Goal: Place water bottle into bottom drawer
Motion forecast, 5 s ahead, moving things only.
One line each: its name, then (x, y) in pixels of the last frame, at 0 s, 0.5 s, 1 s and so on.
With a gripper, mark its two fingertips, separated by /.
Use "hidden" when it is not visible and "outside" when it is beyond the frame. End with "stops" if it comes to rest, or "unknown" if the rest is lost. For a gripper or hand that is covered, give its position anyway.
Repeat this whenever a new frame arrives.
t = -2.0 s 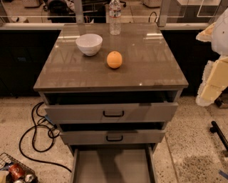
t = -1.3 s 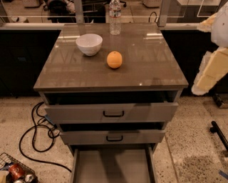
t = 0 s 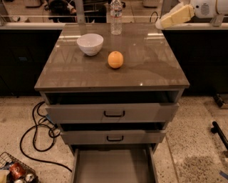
cream two-finger robot gripper: (158, 25)/(175, 0) (140, 22)/(156, 1) (128, 25)/(151, 4) (116, 29)/(146, 6) (110, 26)/(143, 5) (106, 21)/(142, 4) (104, 16)/(139, 5) (103, 11)/(138, 4) (105, 7)/(138, 4) (107, 8)/(137, 5) (107, 12)/(135, 6)

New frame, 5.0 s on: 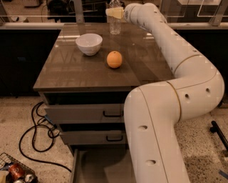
clear plastic water bottle: (115, 17) (115, 17) (115, 17) (115, 17) (115, 17) (115, 17) (115, 17) (113, 17) (109, 17) (109, 17) (109, 14)
cream two-finger robot gripper: (107, 12)/(135, 6) (105, 15)/(133, 7) (103, 17)/(130, 8) (100, 18)/(128, 9) (97, 19)/(125, 10) (97, 19)/(125, 11) (98, 18)/(125, 10) (101, 16)/(120, 11) (105, 15)/(113, 13) (104, 15)/(112, 13) (105, 12)/(112, 10)

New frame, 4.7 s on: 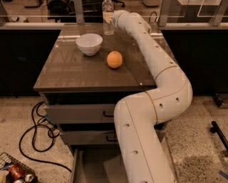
clear plastic water bottle: (108, 17) (110, 13) (111, 9) (113, 3) (118, 0) (123, 0) (124, 1) (125, 2) (128, 5) (134, 9) (131, 12)
cream two-finger robot gripper: (104, 15)/(112, 13) (105, 11)/(113, 8) (106, 6)/(114, 4) (108, 2)/(117, 0) (114, 0)/(123, 0) (118, 0)/(127, 0) (119, 0)/(129, 0) (120, 0)/(130, 0) (123, 2)/(134, 0) (129, 7)/(140, 2) (127, 10)/(137, 5)

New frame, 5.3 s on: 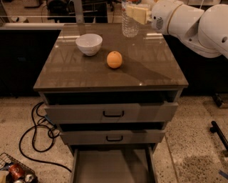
clear plastic water bottle: (131, 12) (133, 18) (138, 29) (146, 51) (152, 79) (155, 93) (157, 106) (149, 125) (142, 143) (131, 159) (126, 161)
cream two-finger robot gripper: (127, 10)/(137, 5) (130, 18)/(140, 10) (136, 31)/(145, 20) (144, 57)/(154, 44) (152, 87)/(160, 73) (154, 100)/(162, 86) (156, 113)/(165, 99) (149, 130)/(157, 117) (141, 147)/(149, 135) (131, 163)/(138, 151) (125, 165)/(132, 154)

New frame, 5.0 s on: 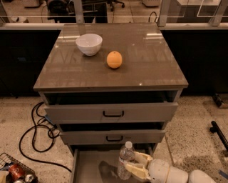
clear plastic water bottle: (126, 161) (125, 160) (124, 158) (114, 158) (102, 158) (101, 161) (99, 169) (97, 176) (99, 176) (101, 174) (101, 168)
cream two-finger robot gripper: (125, 165)/(132, 154) (124, 163)/(131, 153) (122, 162)/(129, 152) (112, 161)/(118, 151) (100, 161)/(105, 151) (99, 164)/(104, 154) (98, 173)/(102, 162) (96, 180)/(101, 168) (98, 180)/(103, 168) (100, 178)/(104, 166) (100, 172)/(104, 161)

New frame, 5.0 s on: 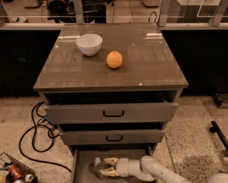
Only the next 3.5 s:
clear plastic water bottle: (101, 168) (99, 169) (98, 170) (98, 172) (97, 173) (98, 172) (99, 170) (84, 163)
cream two-finger robot gripper: (100, 172)/(104, 161) (98, 172)/(102, 161) (98, 174)/(102, 163) (97, 176)/(101, 165) (97, 177)/(101, 166) (97, 177)/(102, 165) (98, 178)/(103, 164) (104, 182)/(104, 158)

